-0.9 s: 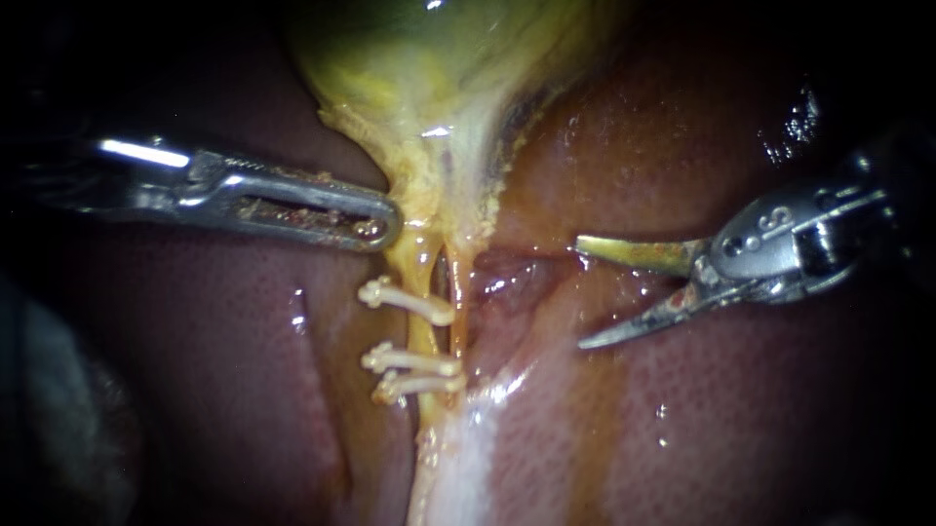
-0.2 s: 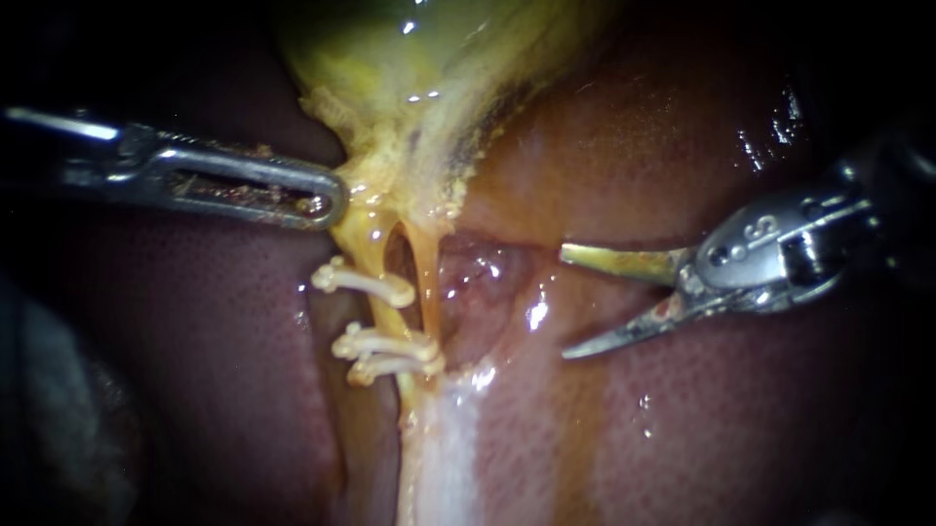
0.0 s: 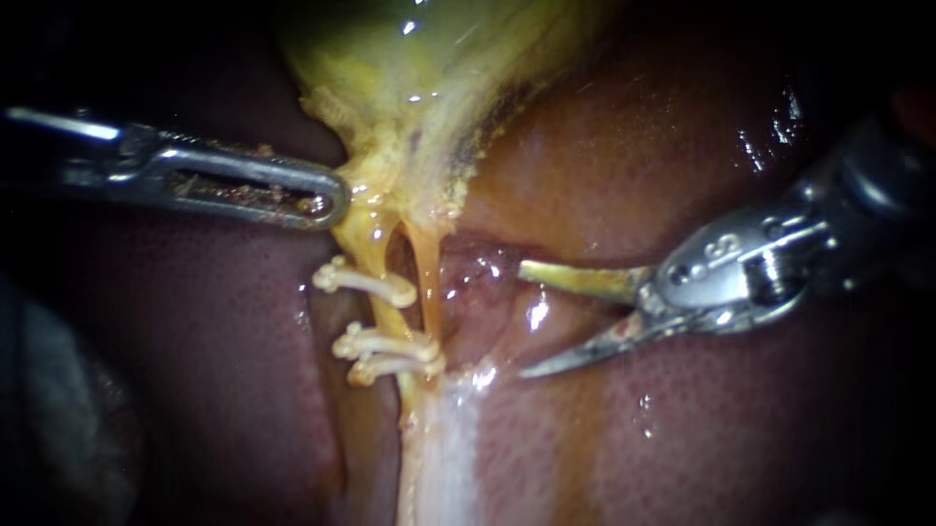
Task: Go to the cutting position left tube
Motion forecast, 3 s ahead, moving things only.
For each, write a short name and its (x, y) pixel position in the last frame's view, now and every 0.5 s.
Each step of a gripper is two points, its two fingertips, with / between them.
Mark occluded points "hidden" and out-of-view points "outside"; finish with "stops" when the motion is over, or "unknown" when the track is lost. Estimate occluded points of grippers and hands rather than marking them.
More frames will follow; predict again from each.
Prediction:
yellowish duct with white clips: (392, 324) (392, 324) (392, 324) (390, 327) (387, 330) (383, 335) (371, 327)
right gripper: (519, 269)/(519, 374) (454, 285)/(446, 380) (408, 294)/(389, 376) (359, 299)/(349, 378) (319, 303)/(313, 379) (295, 304)/(282, 377) (273, 291)/(262, 364)

